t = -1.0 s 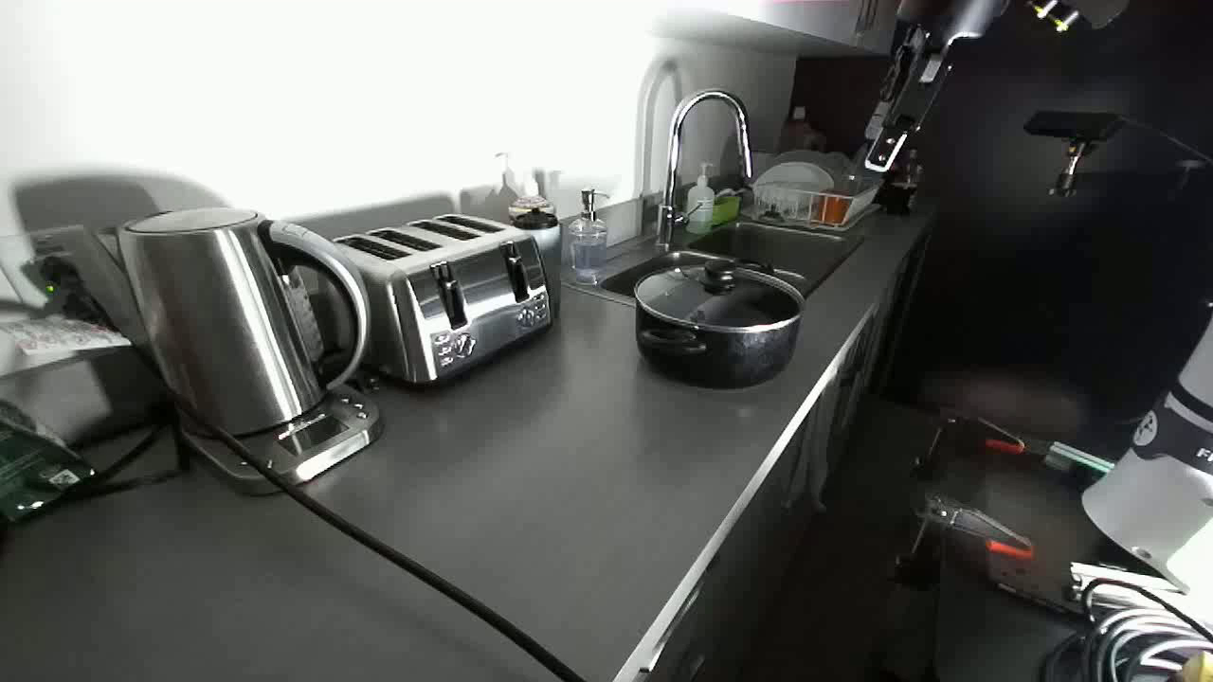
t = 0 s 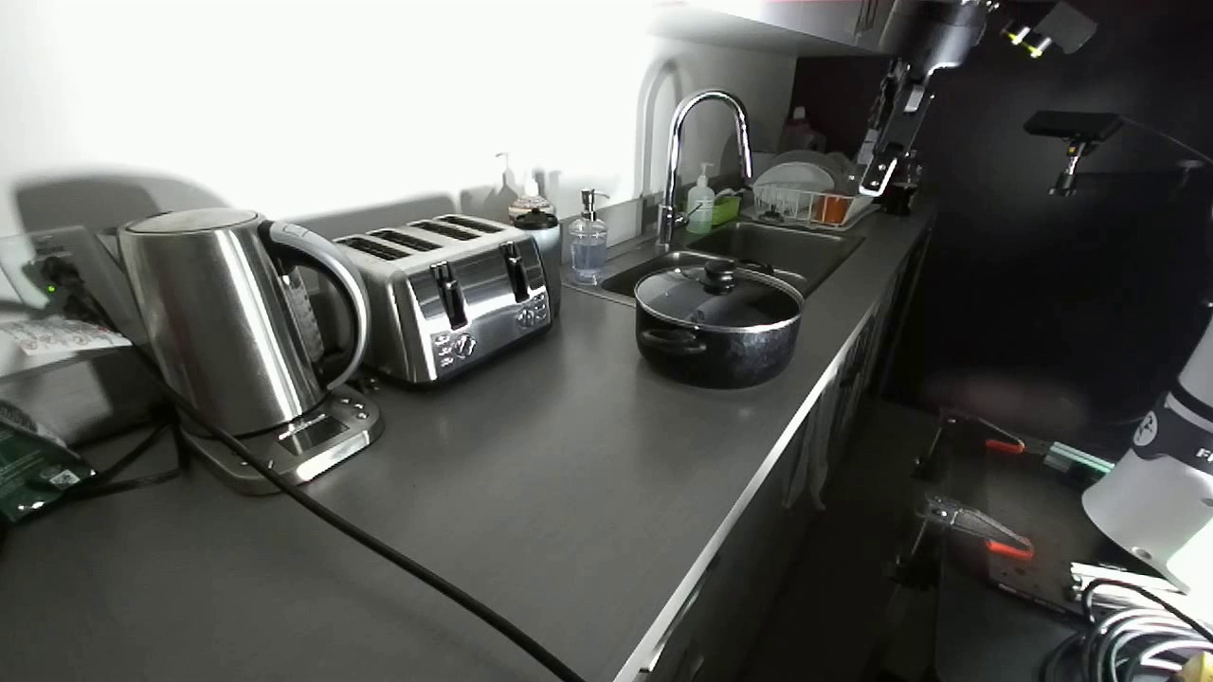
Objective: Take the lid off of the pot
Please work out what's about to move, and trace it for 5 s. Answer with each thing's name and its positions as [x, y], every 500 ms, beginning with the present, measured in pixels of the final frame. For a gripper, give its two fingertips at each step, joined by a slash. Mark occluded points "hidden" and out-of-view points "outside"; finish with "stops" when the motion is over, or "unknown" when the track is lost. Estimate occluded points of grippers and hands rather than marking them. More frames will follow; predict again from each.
glass pot lid with black knob: [718, 296] [718, 296] [718, 296] [718, 296] [718, 296] [718, 296] [718, 296] [719, 295] [731, 283] [742, 272] [752, 280]
robot gripper: [866, 195]/[861, 163] [849, 219]/[839, 189] [813, 241]/[800, 208] [788, 255]/[773, 225] [763, 269]/[747, 242] [739, 282]/[722, 258] [733, 284]/[718, 263] [731, 283]/[719, 270] [745, 268]/[730, 255] [759, 252]/[741, 240] [772, 255]/[747, 243]

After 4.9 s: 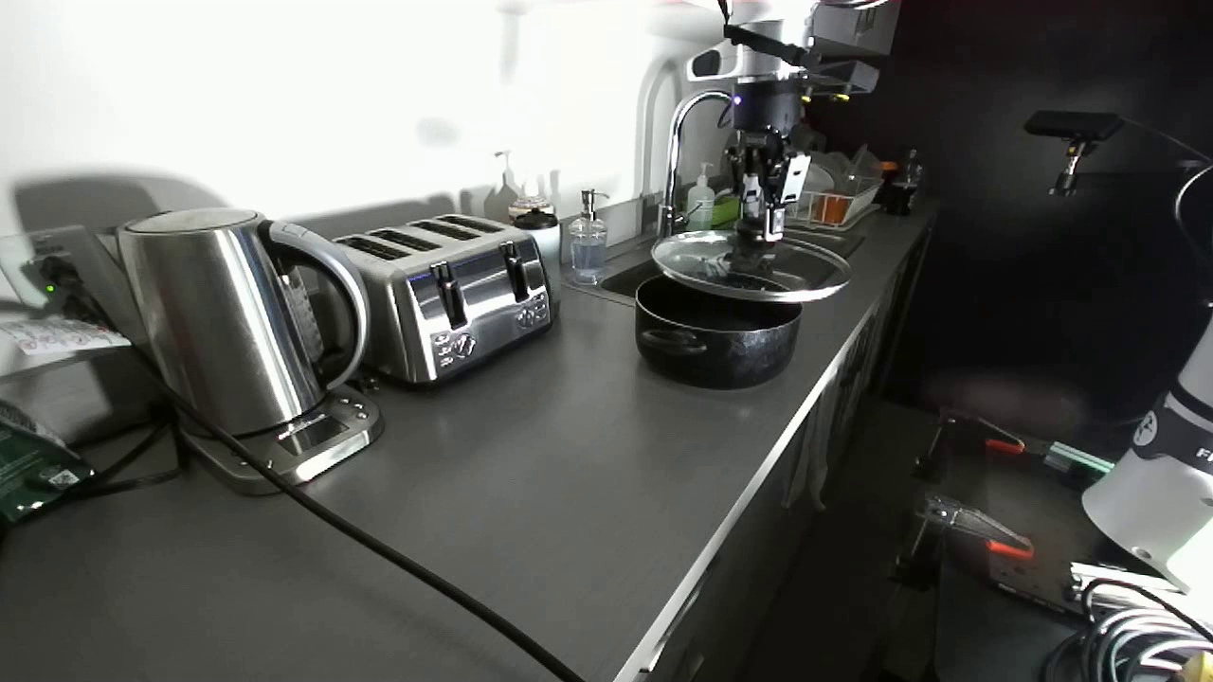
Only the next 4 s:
glass pot lid with black knob: [751, 263] [754, 325] [758, 386] [735, 468] [677, 495] [650, 488] [635, 465] [633, 458] [633, 454]
robot gripper: [770, 241]/[749, 229] [778, 294]/[743, 280] [787, 347]/[737, 332] [760, 421]/[707, 404] [696, 463]/[657, 442] [669, 466]/[636, 445] [651, 443]/[623, 424] [650, 438]/[622, 416] [652, 436]/[623, 411]

